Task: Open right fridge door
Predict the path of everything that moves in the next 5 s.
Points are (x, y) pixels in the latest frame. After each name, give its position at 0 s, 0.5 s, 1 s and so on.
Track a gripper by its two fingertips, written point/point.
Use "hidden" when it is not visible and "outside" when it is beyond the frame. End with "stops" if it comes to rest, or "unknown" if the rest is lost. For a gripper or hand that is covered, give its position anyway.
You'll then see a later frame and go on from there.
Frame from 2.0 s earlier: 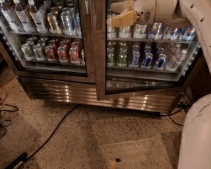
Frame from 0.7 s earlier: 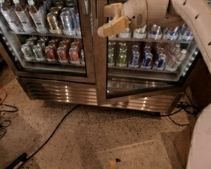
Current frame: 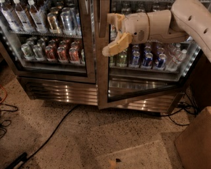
robot gripper: (104, 52)/(104, 18) (102, 51)/(103, 18) (105, 52)/(105, 19) (111, 52)/(112, 21) (121, 51)/(125, 22) (130, 50)/(138, 22) (132, 50)/(141, 22) (129, 51)/(140, 21) (125, 54)/(138, 17) (121, 55)/(136, 11) (118, 57)/(134, 9)

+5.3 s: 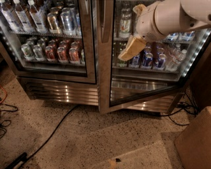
robot gripper: (120, 58)/(134, 9) (118, 72)/(133, 24) (116, 87)/(133, 38) (116, 86)/(133, 38) (116, 84)/(133, 38) (116, 85)/(131, 41) (114, 86)/(131, 45) (114, 86)/(131, 46) (113, 84)/(130, 49) (115, 87)/(131, 55) (118, 91)/(132, 60)

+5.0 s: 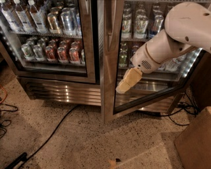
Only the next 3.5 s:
steel-framed glass fridge door: (151, 56) (152, 56) (153, 57) (155, 60) (158, 62) (166, 65) (195, 81) (198, 82)
robot gripper: (118, 91)/(132, 60) (116, 101)/(129, 71) (117, 105)/(124, 89) (118, 106)/(119, 101) (115, 113)/(117, 110) stops

